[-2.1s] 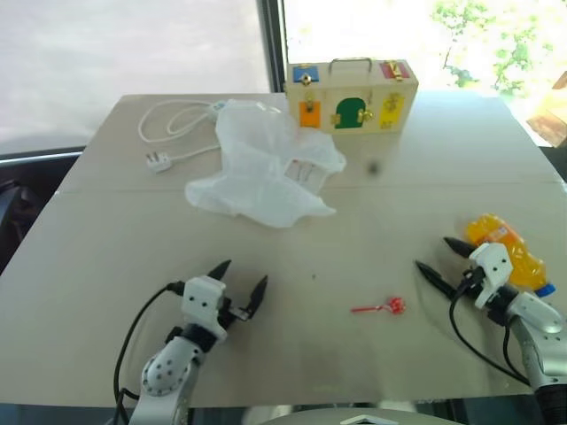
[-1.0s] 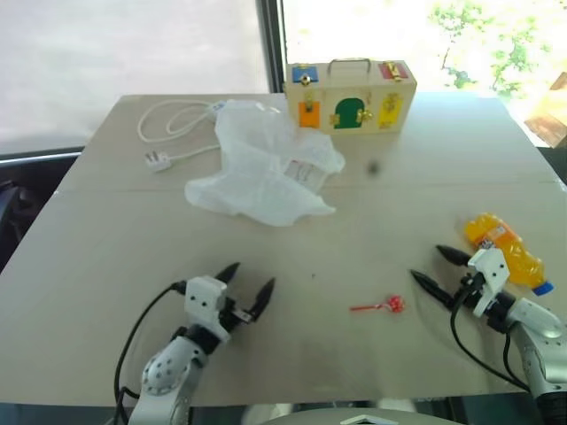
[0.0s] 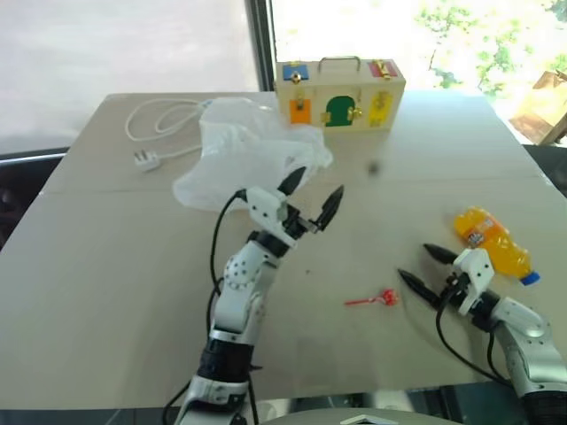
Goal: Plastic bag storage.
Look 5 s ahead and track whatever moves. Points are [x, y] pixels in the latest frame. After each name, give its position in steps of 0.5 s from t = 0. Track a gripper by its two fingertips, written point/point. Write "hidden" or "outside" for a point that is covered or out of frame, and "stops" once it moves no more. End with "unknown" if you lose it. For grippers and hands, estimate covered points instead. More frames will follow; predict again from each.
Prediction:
white plastic bag: [251, 158] [223, 151] [197, 135] [230, 154] [237, 155] [230, 177] [233, 190] [235, 184] [230, 185] [230, 188] [227, 195]
red lollipop: [376, 298] [372, 296] [368, 293] [368, 293] [368, 293] [363, 290] [364, 290] [366, 290] [364, 290] [365, 292] [368, 297]
orange soda bottle: [494, 244] [489, 242] [482, 239] [482, 239] [482, 239] [477, 234] [479, 234] [479, 234] [478, 233] [482, 234] [490, 235]
left gripper: [306, 166]/[344, 185] [226, 160]/[270, 175] [134, 106]/[190, 124] [197, 106]/[237, 151] [243, 148]/[250, 177] [203, 228]/[189, 238] [230, 237]/[240, 276] [187, 257]/[243, 271] [227, 246]/[270, 251] [231, 252]/[246, 254] [221, 274]/[225, 273]
right gripper: [397, 268]/[423, 243] [393, 266]/[419, 242] [389, 264]/[414, 239] [388, 263]/[413, 238] [388, 263]/[413, 238] [383, 259]/[407, 234] [384, 259]/[407, 233] [384, 260]/[407, 234] [381, 260]/[403, 233] [384, 267]/[404, 238] [387, 296]/[397, 260]

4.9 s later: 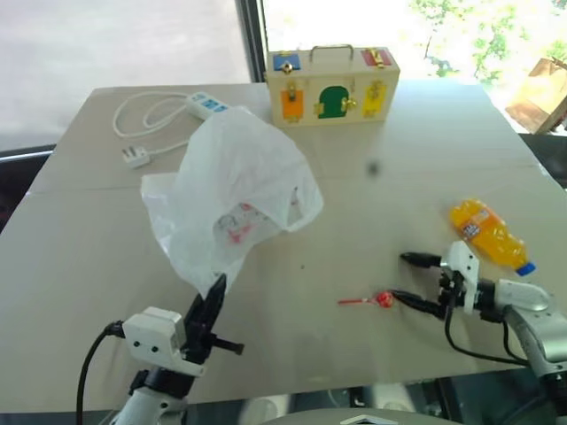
white plastic bag: [229, 195] [223, 195] [226, 195] [227, 195] [227, 195] [226, 195] [218, 193] [205, 190] [192, 190] [195, 190] [197, 189]
red lollipop: [369, 299] [363, 289] [340, 275] [333, 273] [335, 273] [274, 249] [239, 237] [224, 227] [207, 219] stops
orange soda bottle: [491, 236] [487, 234] [490, 233] [491, 233] [491, 233] [489, 231] [483, 228] [475, 223] [469, 220] stops
left gripper: [221, 274]/[225, 274] [221, 273]/[224, 272] [223, 274]/[226, 273] [223, 277]/[226, 276] [222, 278]/[226, 277] [229, 277]/[233, 276] [217, 268]/[220, 268] [193, 259]/[196, 259] [165, 263]/[168, 263] [173, 261]/[176, 261] [177, 259]/[181, 259]
right gripper: [388, 290]/[400, 256] [383, 318]/[386, 274] [361, 287]/[362, 277] [349, 290]/[356, 257] [341, 282]/[345, 256] [282, 253]/[288, 234] [251, 236]/[261, 212] [241, 220]/[255, 186] [255, 208]/[271, 168] [249, 245]/[264, 211] [270, 192]/[273, 188]

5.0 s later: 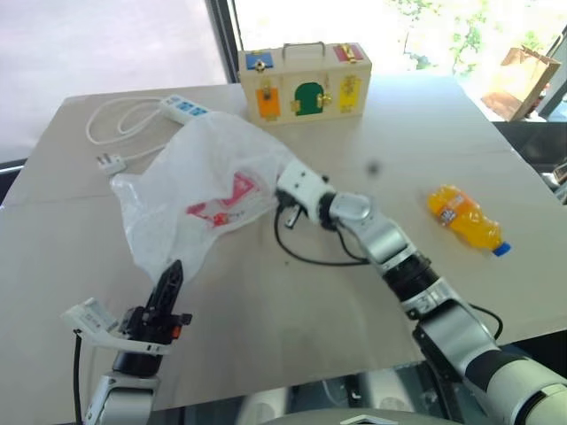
white plastic bag: [197, 189] [226, 168] [279, 151] [287, 147] [289, 150] [284, 149] [280, 148] [278, 147] [282, 148] [285, 149] [289, 128]
red lollipop: [211, 217] [210, 212] hidden hidden hidden hidden hidden hidden hidden [280, 152] hidden
orange soda bottle: [468, 220] [469, 220] [470, 221] [477, 227] [466, 228] [390, 194] [314, 161] [277, 154] [263, 163] [250, 173] [252, 167]
left gripper: [177, 259]/[181, 259] [183, 209]/[186, 210] [217, 174]/[220, 175] [223, 168]/[226, 169] [228, 170]/[231, 171] [245, 181]/[249, 182] [262, 193]/[266, 193] [264, 195]/[267, 196] [262, 193]/[265, 194] [260, 190]/[264, 191] outside
right gripper: [270, 192]/[273, 188] [326, 139]/[329, 137] [397, 130]/[404, 122] [439, 197]/[466, 172] [448, 241]/[478, 221] [371, 205]/[399, 184] [294, 169]/[320, 147] [281, 142]/[301, 128] [318, 144]/[329, 136] [354, 147]/[358, 145] outside

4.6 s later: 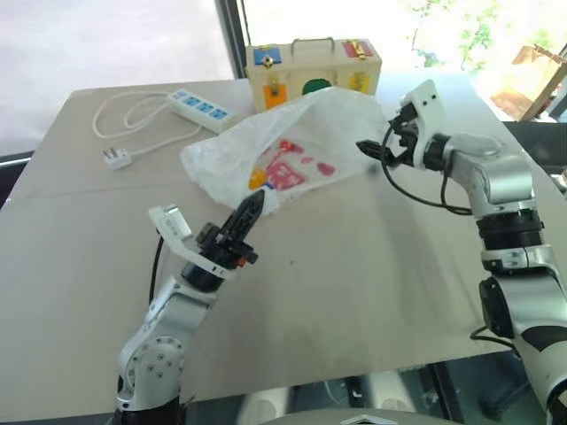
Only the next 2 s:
white plastic bag: [285, 149] [290, 123] [296, 98] [302, 133] [297, 202]
orange soda bottle: [250, 173] [253, 165] [256, 157] hidden hidden
left gripper: [261, 189]/[264, 190] outside outside outside [200, 259]/[220, 268]
right gripper: [355, 143]/[359, 142] outside outside outside [434, 228]/[446, 206]

